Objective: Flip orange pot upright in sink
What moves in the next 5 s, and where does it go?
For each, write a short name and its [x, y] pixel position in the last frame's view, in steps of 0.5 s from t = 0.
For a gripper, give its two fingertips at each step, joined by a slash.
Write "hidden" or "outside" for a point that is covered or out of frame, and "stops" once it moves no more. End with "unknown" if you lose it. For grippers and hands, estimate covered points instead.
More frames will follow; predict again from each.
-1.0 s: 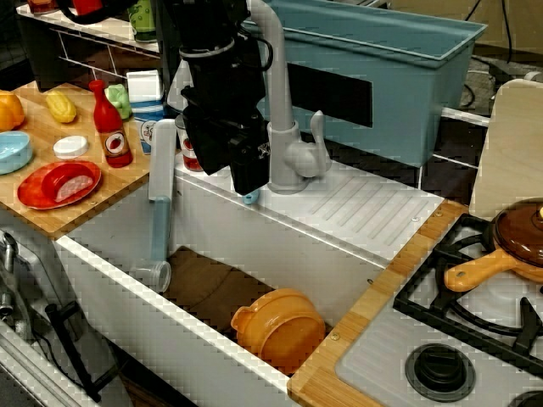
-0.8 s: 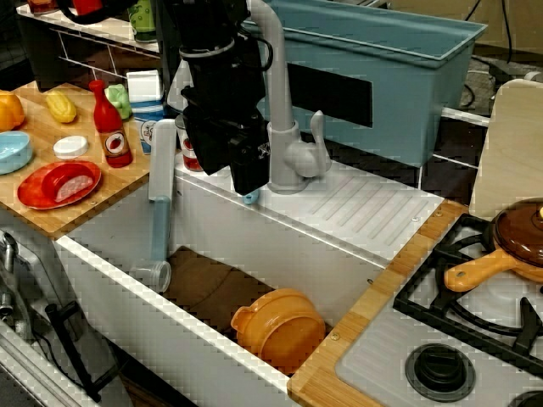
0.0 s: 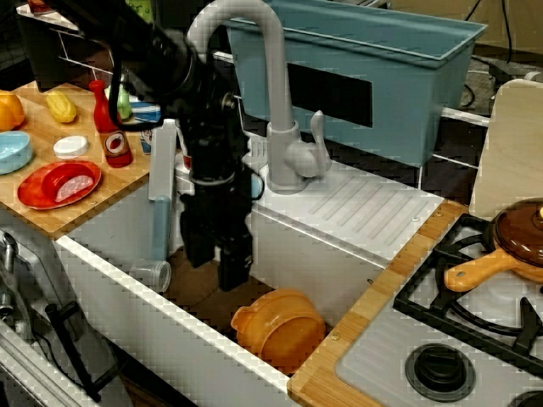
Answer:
orange pot: [280, 331] [280, 331] [280, 331] [280, 331] [280, 331] [280, 331] [280, 331] [280, 331] [280, 331] [281, 331] [292, 338]
black robot gripper: [197, 265]/[228, 288] [192, 269]/[221, 290] [191, 270]/[218, 287] [193, 281]/[222, 300] [206, 290]/[235, 306] [215, 296]/[246, 311] [221, 298]/[253, 312] [224, 301]/[256, 313] [229, 303]/[260, 314] [237, 315]/[267, 325] [235, 334]/[266, 340]

